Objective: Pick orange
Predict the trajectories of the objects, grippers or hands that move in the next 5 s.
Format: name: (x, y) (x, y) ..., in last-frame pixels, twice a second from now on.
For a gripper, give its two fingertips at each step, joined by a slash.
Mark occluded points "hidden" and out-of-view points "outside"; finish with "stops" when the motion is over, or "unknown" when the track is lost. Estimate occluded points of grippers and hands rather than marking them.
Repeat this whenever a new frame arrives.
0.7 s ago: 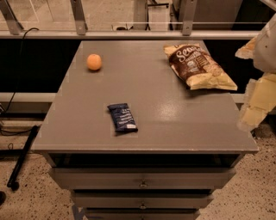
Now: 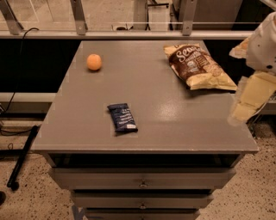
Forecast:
robot gripper: (234, 122)/(231, 53) (184, 100)/(191, 48) (148, 84)/(164, 46) (143, 82)/(160, 43) (128, 78)/(145, 40) (110, 74)/(126, 37) (97, 73)/(113, 36) (91, 75)/(107, 41) (87, 73)/(100, 47) (85, 69)/(92, 55) (89, 65)/(94, 53)

